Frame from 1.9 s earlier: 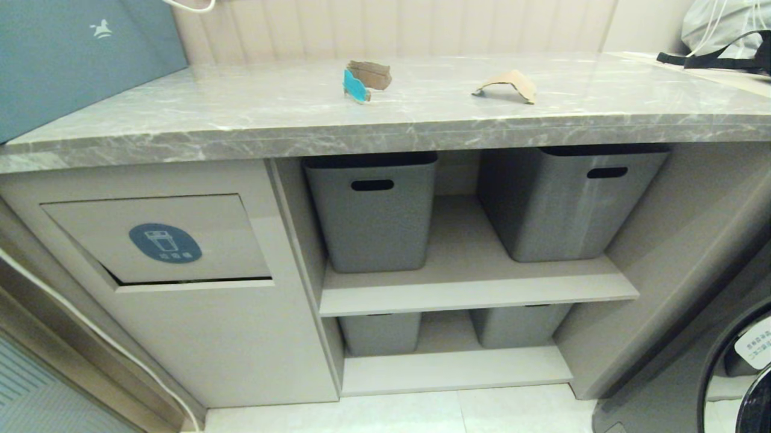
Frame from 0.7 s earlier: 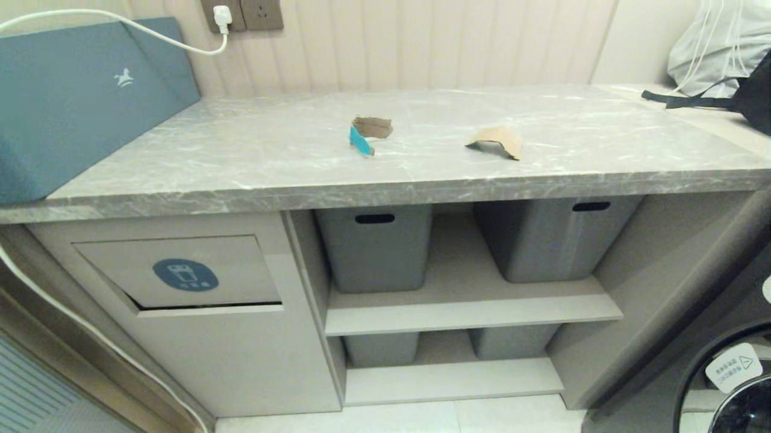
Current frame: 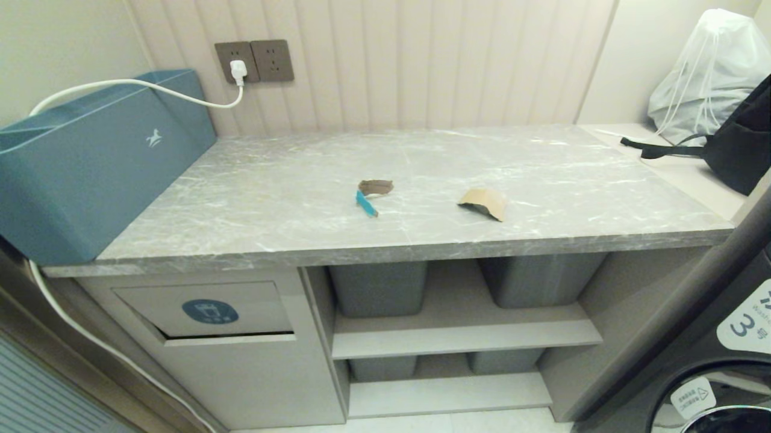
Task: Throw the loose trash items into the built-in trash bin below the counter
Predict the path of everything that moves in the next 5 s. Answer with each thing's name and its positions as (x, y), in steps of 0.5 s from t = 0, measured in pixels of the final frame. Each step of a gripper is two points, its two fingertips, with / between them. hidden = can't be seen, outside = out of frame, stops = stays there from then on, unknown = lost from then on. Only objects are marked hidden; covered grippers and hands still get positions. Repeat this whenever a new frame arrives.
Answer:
blue and brown cardboard scrap: (373, 195) (375, 226) (375, 230) (375, 231) (375, 231) (375, 231) (375, 231) (337, 235) (251, 248) (164, 269) (81, 383)
tan cardboard scrap: (483, 203) (476, 234) (475, 239) (475, 239) (475, 239) (475, 239) (475, 239) (475, 239) (475, 239) (475, 239) (477, 229)
trash bin flap with blue logo: (207, 310) (221, 330) (223, 332) (223, 332) (223, 332) (223, 332) (223, 332) (223, 332) (223, 332) (223, 332) (218, 327)
robot's left gripper: outside outside (67, 335)/(80, 344) (283, 222)/(317, 231) (329, 196)/(371, 206) (355, 192)/(396, 208) (358, 210)/(398, 227) (365, 217)/(384, 225) (344, 217)/(346, 217) (172, 257)/(175, 256) (92, 378)/(94, 376)

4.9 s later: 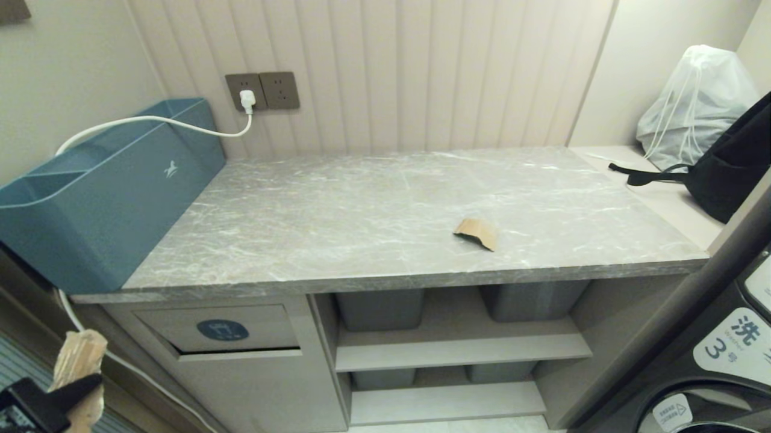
blue and brown cardboard scrap: (78, 382) (95, 383) (115, 362) (140, 333) (177, 292) hidden hidden hidden hidden hidden hidden
tan cardboard scrap: (476, 233) (484, 199) (493, 159) (498, 133) stops
trash bin flap with blue logo: (220, 330) (205, 308) (188, 284) (179, 269) (179, 260) (182, 252) (183, 244) (184, 243) (180, 256) (176, 267) (177, 266)
robot's left gripper: (94, 373)/(97, 371) (104, 382)/(105, 379) (125, 356)/(126, 354) (151, 332)/(151, 329) (176, 286)/(177, 284) (190, 273)/(190, 269) (199, 276)/(196, 248) (211, 284)/(208, 246) (204, 307)/(201, 263) (185, 335)/(184, 282) (116, 344)/(140, 289)

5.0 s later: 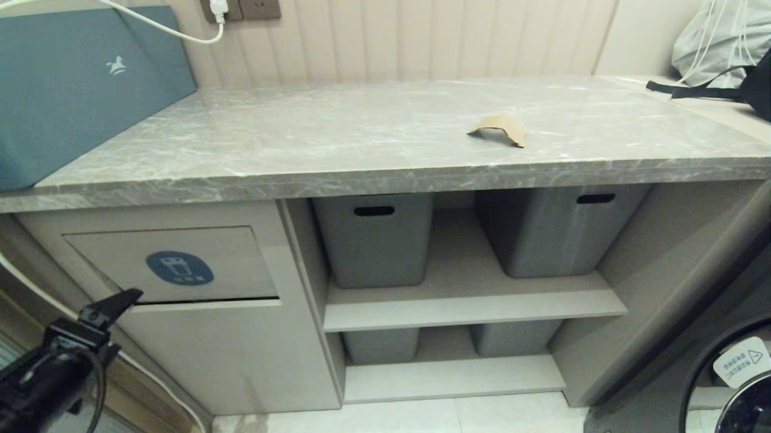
tan cardboard scrap: (499, 129) (499, 129) (495, 147) (489, 175) (481, 208) (475, 238) (475, 238) (450, 240) (440, 241) stops
trash bin flap with blue logo: (177, 266) (177, 266) (184, 277) (195, 294) (209, 313) (223, 332) (223, 332) (201, 333) (192, 331) stops
robot's left gripper: (116, 344)/(140, 289) (70, 297)/(137, 306) outside outside outside outside outside outside outside outside (6, 425)/outside

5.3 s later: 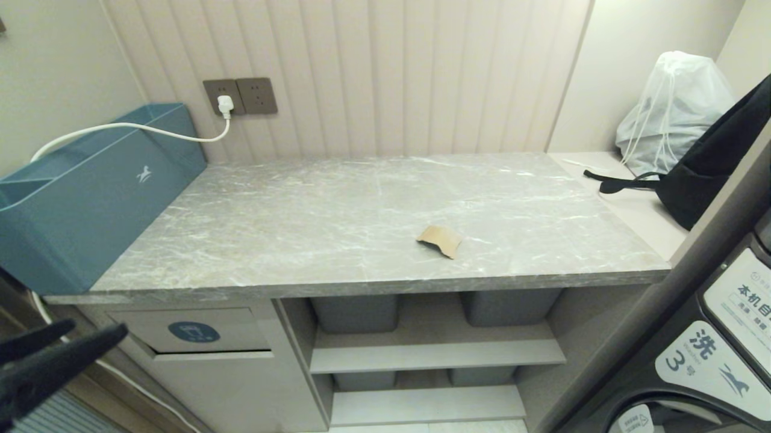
tan cardboard scrap: (440, 241) (440, 241) (440, 241) (440, 241) (440, 241) (440, 241) (440, 241) (440, 241) (440, 241) (442, 237) (432, 209)
robot's left gripper: (72, 317)/(130, 321) (300, 210)/(336, 138) (397, 214)/(424, 146) (426, 248)/(450, 191) (432, 252)/(453, 199) (429, 253)/(448, 202) (435, 245)/(451, 195) (442, 238)/(456, 189) (442, 243)/(457, 195) (445, 234)/(452, 214) (440, 210)/(441, 208)

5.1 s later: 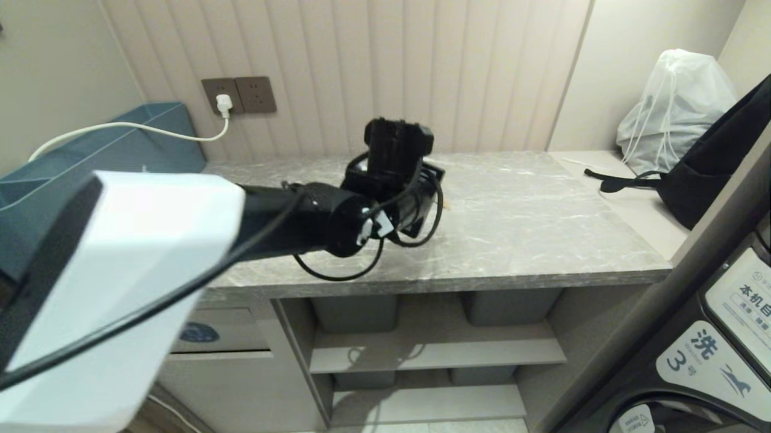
tan cardboard scrap: (429, 200) (217, 280) (33, 369) (43, 426) (49, 419) (74, 377) (106, 326) (136, 287) (157, 259) (161, 254) hidden
trash bin flap with blue logo: (192, 331) (192, 331) (192, 331) (192, 330) (179, 314) (160, 289) (139, 262) (122, 241) (118, 227) (124, 219) (129, 213)
robot's left gripper: (434, 191)/(435, 189) (266, 181)/(269, 179) (23, 357)/(25, 354) (21, 422)/(21, 419) (31, 426)/(31, 423) (52, 352)/(52, 349) (93, 317)/(93, 314) (132, 292)/(131, 289) (153, 258)/(153, 256) (158, 240)/(157, 239) (164, 231)/(163, 225)

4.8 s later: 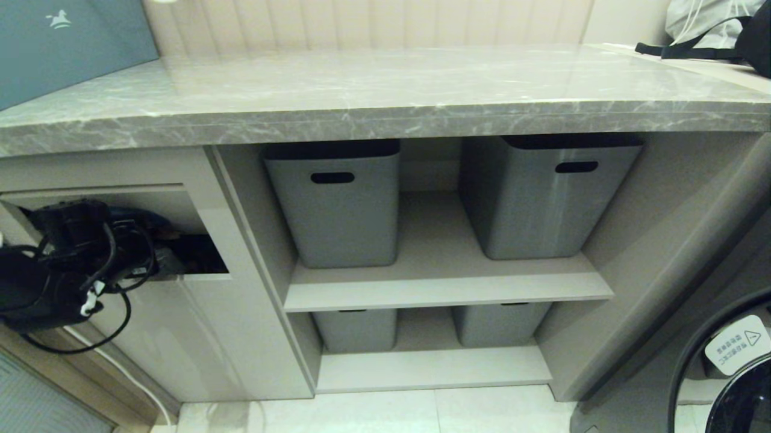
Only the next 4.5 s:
trash bin flap with blue logo: (128, 215) (130, 210) (133, 206) (134, 203) (133, 205) (125, 216) (117, 229) stops
robot's left gripper: (159, 232)/(159, 230) (171, 240)/(166, 216) (183, 252)/(175, 214) (190, 251)/(175, 207) (190, 257)/(174, 211) (152, 257)/(142, 230) (100, 281)/(100, 279) outside outside outside

